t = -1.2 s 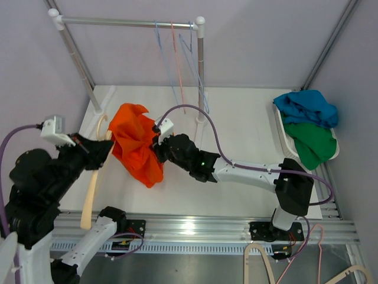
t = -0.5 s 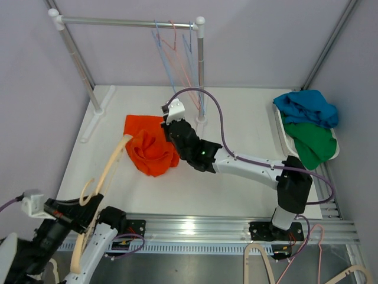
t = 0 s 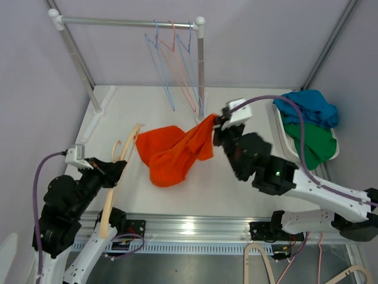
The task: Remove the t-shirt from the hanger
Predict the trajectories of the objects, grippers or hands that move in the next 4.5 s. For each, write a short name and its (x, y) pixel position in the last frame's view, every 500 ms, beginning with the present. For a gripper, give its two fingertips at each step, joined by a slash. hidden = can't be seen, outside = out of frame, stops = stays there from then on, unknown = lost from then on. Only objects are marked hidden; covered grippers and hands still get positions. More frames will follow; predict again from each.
orange t-shirt: (175, 151) (275, 113) (308, 109) (308, 121) (307, 125) stops
beige wooden hanger: (118, 177) (118, 130) (117, 105) (117, 93) (118, 81) (120, 68) (126, 61) (142, 62) (143, 62) (138, 62)
robot's left gripper: (124, 160)/(125, 160) (119, 105)/(120, 105) (123, 86)/(124, 85) (117, 71)/(118, 70) (120, 56)/(121, 56) (126, 46)/(127, 46) (132, 35)/(133, 35) (131, 55)/(147, 47) (106, 96)/(126, 88) (109, 142)/(127, 142)
robot's right gripper: (214, 115)/(214, 115) outside outside (312, 137)/(312, 137) (322, 135)/(322, 135) (325, 120)/(335, 132) (326, 106)/(342, 124) (307, 91)/(327, 106) (269, 81)/(293, 90) (247, 124)/(265, 128)

